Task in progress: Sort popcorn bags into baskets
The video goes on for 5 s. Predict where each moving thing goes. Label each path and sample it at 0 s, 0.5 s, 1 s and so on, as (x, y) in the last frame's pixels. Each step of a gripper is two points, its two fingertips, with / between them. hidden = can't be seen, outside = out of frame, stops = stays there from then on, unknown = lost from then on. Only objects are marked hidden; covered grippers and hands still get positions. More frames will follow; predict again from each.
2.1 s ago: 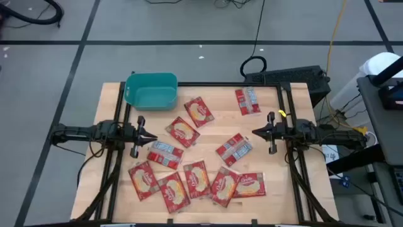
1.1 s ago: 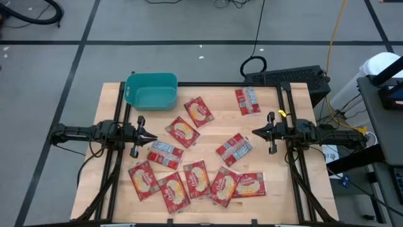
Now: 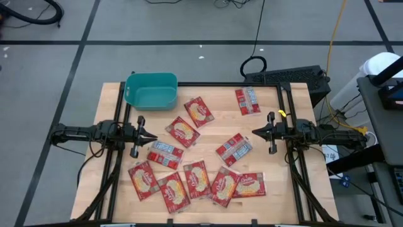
robot's left gripper: (158, 138)/(157, 140) (158, 138)/(157, 140) (158, 138)/(157, 140) (158, 138)/(157, 140) (157, 138)/(157, 139) (157, 137)/(157, 139) (157, 136)/(157, 138) (149, 130)/(149, 132) (129, 115)/(128, 117) (139, 114)/(139, 117) (158, 123)/(158, 125)
robot's right gripper: (252, 133)/(252, 133) (252, 133)/(252, 133) (252, 133)/(252, 133) (252, 133)/(252, 133) (252, 133)/(252, 133) (252, 133)/(252, 133) (252, 133)/(252, 133) (252, 132)/(252, 132) (252, 132)/(252, 132) (253, 127)/(253, 127) (256, 122)/(256, 122)

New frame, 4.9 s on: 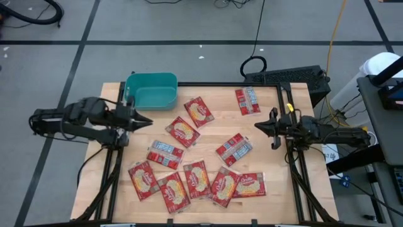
red popcorn bag: (165, 154) (165, 154) (165, 154) (165, 154) (165, 154) (169, 153) (176, 149) (183, 146) (188, 139) stops
robot's left gripper: (155, 122)/(155, 124) (162, 126)/(162, 128) (160, 135)/(160, 137) (149, 148)/(150, 151) (146, 152)/(151, 161) (148, 152)/(152, 161) (156, 154)/(156, 155) (169, 145)/(169, 145) (181, 133)/(181, 133) stops
robot's right gripper: (255, 124)/(255, 124) (248, 115)/(248, 115) (229, 124)/(229, 124) (222, 129)/(222, 129) (218, 133)/(218, 133) (218, 133)/(218, 133) (217, 135)/(217, 135) (215, 140)/(215, 137) (201, 150)/(203, 142) (199, 148)/(201, 139) (195, 146)/(197, 138)

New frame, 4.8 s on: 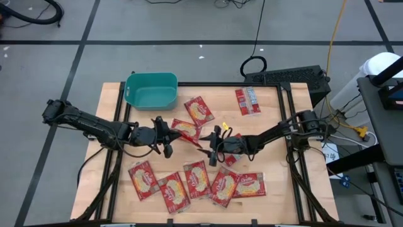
red popcorn bag: (190, 139) (191, 138) (192, 136) (200, 136) (204, 136) (206, 133) (203, 130) (179, 112) (164, 99) (152, 90) (152, 90)
robot's left gripper: (182, 134)/(182, 134) (183, 134)/(183, 134) (181, 131)/(182, 136) (184, 117)/(190, 129) (197, 128)/(199, 140) (199, 127)/(200, 135) (198, 131)/(198, 132) (172, 111)/(172, 112) (150, 93)/(151, 93) (146, 91)/(147, 92) (144, 92)/(145, 93)
robot's right gripper: (197, 149)/(199, 140) (195, 141)/(196, 138) (201, 137)/(202, 137) (214, 132)/(214, 132) (220, 136)/(220, 135) (218, 132)/(218, 132) (218, 130)/(218, 129) (215, 123)/(216, 116) (218, 128)/(219, 122) (218, 133)/(220, 127) (218, 132)/(220, 126)

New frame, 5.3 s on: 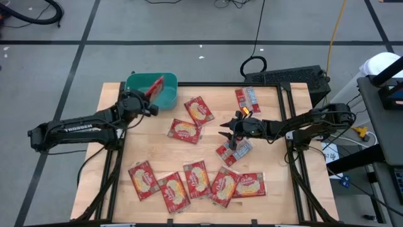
red popcorn bag: (154, 90) (156, 91) (158, 92) (160, 93) (157, 98) stops
red popcorn bag: (199, 112) (199, 112) (199, 112) (199, 112) (199, 112) (199, 112) (202, 112) (208, 115) (214, 117) (220, 120) (224, 122)
robot's left gripper: (151, 94)/(152, 94) (154, 87)/(154, 87) (156, 94)/(157, 94) (149, 84)/(155, 85) (152, 81)/(159, 84) (168, 102)/(171, 106) (173, 115)/(176, 119) (180, 122)/(183, 127) (182, 124)/(185, 129) (183, 123)/(186, 128) (185, 122)/(188, 127)
robot's right gripper: (218, 132)/(220, 126) (218, 133)/(220, 127) (218, 133)/(220, 127) (218, 133)/(220, 127) (218, 133)/(220, 127) (217, 133)/(218, 127) (206, 130)/(208, 123) (206, 121)/(209, 113) (210, 130)/(211, 124) (230, 137)/(231, 131) (231, 135)/(235, 131)

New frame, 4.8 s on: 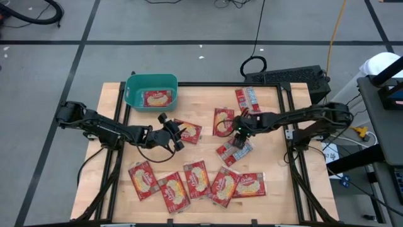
red popcorn bag: (224, 122) (222, 122) (217, 120) (212, 125) (207, 125) (204, 129) (202, 129) (197, 125) (178, 106) (158, 89) (156, 92)
robot's left gripper: (184, 123)/(187, 128) (186, 120)/(189, 125) (185, 119)/(188, 124) (186, 120)/(189, 125) (187, 121)/(191, 128) (189, 119)/(194, 128) (193, 128)/(193, 129) (187, 125)/(187, 126) (166, 107)/(167, 108) (147, 91)/(148, 92) (145, 93)/(145, 93)
robot's right gripper: (235, 136)/(238, 131) (227, 134)/(233, 130) (229, 125)/(229, 125) (226, 123)/(226, 123) (220, 119)/(220, 119) (215, 121)/(215, 121) (215, 122)/(215, 122) (219, 124)/(220, 120) (223, 130)/(225, 125) stops

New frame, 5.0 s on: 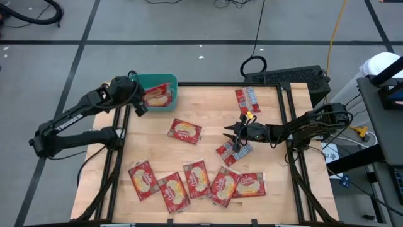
robot's left gripper: (145, 93)/(145, 93) (150, 98)/(151, 98) (148, 92)/(151, 95) (151, 90)/(157, 95) (167, 111)/(170, 115) (166, 128)/(169, 133) (162, 136)/(166, 143) (161, 135)/(165, 142) (165, 132)/(169, 141) (169, 132)/(170, 137) (178, 129)/(178, 129)
robot's right gripper: (222, 133)/(224, 128) (222, 133)/(224, 128) (222, 133)/(224, 128) (222, 133)/(224, 128) (223, 133)/(225, 128) (231, 127)/(233, 123) (228, 131)/(230, 126) (226, 130)/(228, 124) (227, 130)/(228, 125) (226, 129)/(228, 124) (221, 135)/(222, 130)

